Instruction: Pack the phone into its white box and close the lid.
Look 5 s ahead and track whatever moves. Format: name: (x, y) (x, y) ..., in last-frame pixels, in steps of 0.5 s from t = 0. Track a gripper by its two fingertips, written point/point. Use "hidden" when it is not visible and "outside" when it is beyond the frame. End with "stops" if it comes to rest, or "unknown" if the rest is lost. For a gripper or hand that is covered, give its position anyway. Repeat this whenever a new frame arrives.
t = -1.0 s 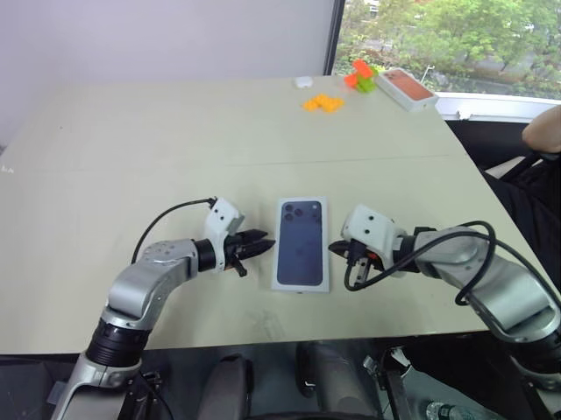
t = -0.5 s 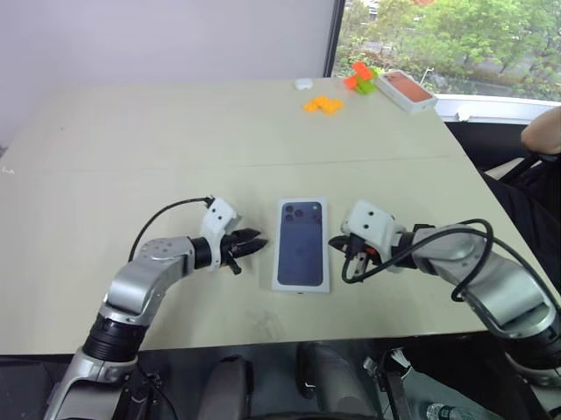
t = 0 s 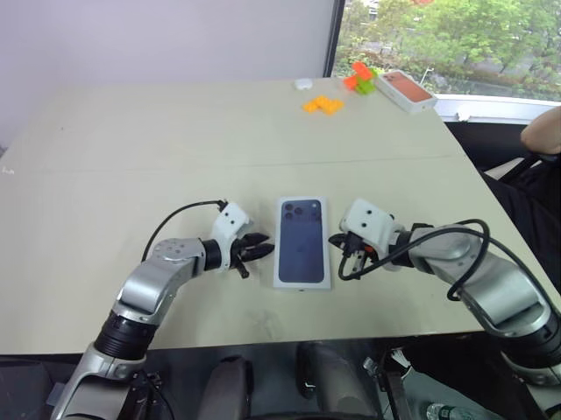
left gripper: (275, 247)/(269, 237) (276, 241)/(270, 232) (276, 237)/(270, 229) (275, 235)/(269, 226) (277, 215)/(270, 208) (296, 196)/(288, 189) (301, 205)/(293, 197) (293, 224)/(286, 214) (285, 242)/(279, 232) (282, 244)/(276, 234) (282, 239)/(276, 230)
right gripper: (328, 240)/(331, 239) (330, 239)/(333, 238) (330, 239)/(333, 237) (333, 239)/(336, 237) (340, 242)/(344, 239) (320, 257)/(325, 254) (315, 267)/(319, 263) (323, 260)/(327, 257) (331, 252)/(335, 250) (335, 247)/(338, 246) (335, 246)/(338, 244)

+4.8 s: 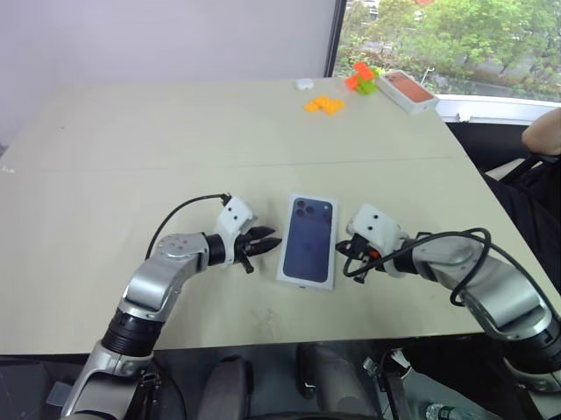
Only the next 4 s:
left gripper: (282, 240)/(276, 230) (282, 239)/(276, 229) (281, 236)/(275, 228) (281, 238)/(275, 228) (281, 239)/(275, 229) (280, 220)/(272, 211) (280, 195)/(272, 188) (269, 192)/(260, 184) (222, 193)/(212, 188)
right gripper: (335, 247)/(338, 245) (335, 244)/(338, 241) (335, 241)/(338, 238) (335, 244)/(338, 242) (335, 247)/(338, 245) (347, 238)/(351, 236) (341, 235)/(346, 232) (343, 221)/(347, 219) (364, 197)/(368, 196)

